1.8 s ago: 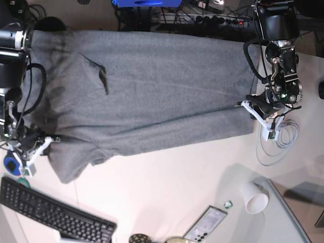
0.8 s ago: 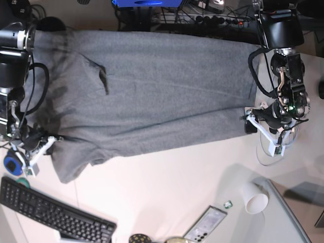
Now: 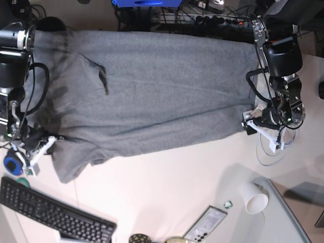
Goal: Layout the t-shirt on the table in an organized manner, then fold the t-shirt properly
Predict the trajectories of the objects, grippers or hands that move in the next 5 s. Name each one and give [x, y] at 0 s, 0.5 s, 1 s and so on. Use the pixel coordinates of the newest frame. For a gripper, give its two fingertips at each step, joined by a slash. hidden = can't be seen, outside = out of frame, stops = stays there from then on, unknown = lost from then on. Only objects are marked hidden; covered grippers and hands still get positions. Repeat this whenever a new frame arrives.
grey t-shirt: [133, 93] [133, 93] [133, 93] [133, 93] [133, 93] [134, 94] [135, 96] [137, 100] [138, 102] [138, 101] [137, 95]
robot's left gripper: [264, 123]/[246, 127] [258, 125]/[240, 128] [259, 135]/[240, 137] [254, 128]/[235, 131] [253, 130]/[237, 133] [246, 132]/[245, 132] [242, 153]/[241, 153] [247, 168]/[246, 168] [252, 171]/[251, 171] [252, 162]/[251, 162] [250, 142]/[250, 142]
robot's right gripper: [51, 155]/[50, 155] [51, 155]/[50, 155] [51, 155]/[50, 155] [51, 155]/[50, 155] [51, 155]/[50, 155] [51, 155]/[50, 155] [50, 157]/[50, 157] [49, 170]/[49, 170] [48, 174]/[47, 174] [46, 162]/[45, 162] [47, 149]/[46, 149]

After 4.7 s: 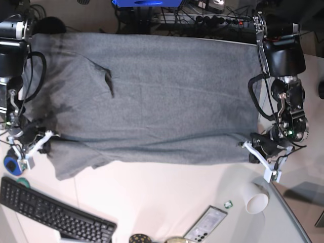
grey t-shirt: [138, 100] [137, 92] [137, 87] [136, 83] [136, 79] [136, 78] [136, 76] stops
robot's left gripper: [253, 160]/[252, 160] [249, 132]/[248, 132] [254, 133]/[253, 132] [252, 120]/[251, 120] [252, 111]/[251, 111] [252, 106]/[251, 106] [252, 94]/[251, 93] [252, 89]/[251, 89] [252, 87]/[251, 87] [253, 87]/[252, 87] [274, 105]/[252, 97]
robot's right gripper: [47, 155]/[46, 155] [46, 145]/[45, 146] [36, 133]/[35, 133] [47, 122]/[46, 122] [36, 119]/[35, 119] [40, 107]/[40, 107] [38, 99]/[37, 99] [39, 92]/[38, 92] [39, 92]/[38, 92] [44, 92]/[32, 92] [31, 119]/[20, 117]

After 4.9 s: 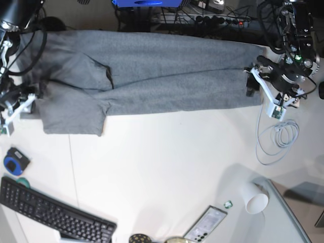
robot's left gripper: [272, 103]/[250, 95] [256, 88]/[256, 88] [254, 87]/[254, 87] [273, 92]/[273, 92] [286, 85]/[286, 85] [285, 85]/[285, 85] [287, 88]/[287, 88] [286, 86]/[286, 86] stops
robot's right gripper: [32, 114]/[19, 112] [29, 118]/[28, 118] [22, 117]/[21, 117] [57, 146]/[42, 144] [58, 139]/[44, 136] [51, 139]/[51, 139] [51, 122]/[50, 122] [59, 95]/[59, 95] [58, 75]/[58, 75] [59, 63]/[59, 63] [65, 57]/[62, 59]

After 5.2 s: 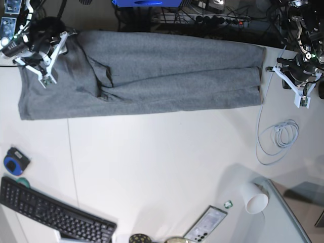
grey t-shirt: [137, 74] [137, 74] [137, 74] [136, 87] [135, 96] stops
robot's left gripper: [285, 86]/[285, 86] [271, 86]/[271, 86] [243, 85]/[243, 85] [241, 95]/[241, 95] [247, 116]/[247, 116] [287, 86]/[287, 86] [293, 81]/[293, 81] [275, 89]/[275, 89] [256, 91]/[256, 91] [281, 92]/[276, 93] [274, 98]/[261, 99]
robot's right gripper: [66, 55]/[54, 60] [44, 95]/[31, 96] [49, 94]/[47, 94] [47, 106]/[47, 106] [39, 124]/[39, 124] [82, 140]/[82, 140] [101, 109]/[101, 109] [96, 114]/[96, 114] [99, 103]/[99, 103] [85, 113]/[85, 113] [85, 111]/[84, 111]

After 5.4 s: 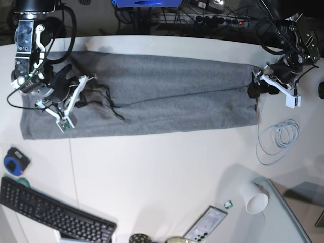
grey t-shirt: [133, 95] [133, 95] [133, 95] [132, 95] [129, 96] [125, 96] [123, 96] [120, 96] [120, 96] [118, 95] [115, 95]
robot's left gripper: [269, 93]/[251, 96] [264, 94]/[247, 99] [250, 100]/[243, 103] [260, 114]/[259, 114] [196, 107]/[194, 106] [170, 115]/[168, 114] [154, 119]/[151, 118] [143, 112]/[141, 111] [140, 119]/[138, 118] [139, 115]/[137, 114] [134, 114]/[126, 109]
robot's right gripper: [85, 107]/[84, 107] [84, 107]/[84, 107] [84, 107]/[84, 107] [83, 108]/[83, 108] [58, 113]/[57, 113] [54, 113]/[54, 113] stops

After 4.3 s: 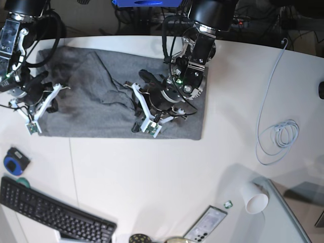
robot's left gripper: [140, 115]/[138, 114] [131, 111]/[129, 110] [132, 118]/[114, 105] [154, 127]/[137, 116] [200, 110]/[200, 110] [215, 96]/[215, 96] [214, 109]/[214, 109] [197, 102]/[197, 102] [222, 108]/[222, 108] [233, 106]/[233, 106] [225, 106]/[225, 106]
robot's right gripper: [55, 113]/[55, 113] [55, 113]/[55, 113] [56, 113]/[56, 113] [57, 113]/[57, 113] [130, 140]/[129, 140] [127, 129]/[127, 129] [123, 127]/[123, 127] [130, 99]/[129, 99] [88, 115]/[82, 117] [36, 101]/[18, 94] [48, 106]/[32, 99]

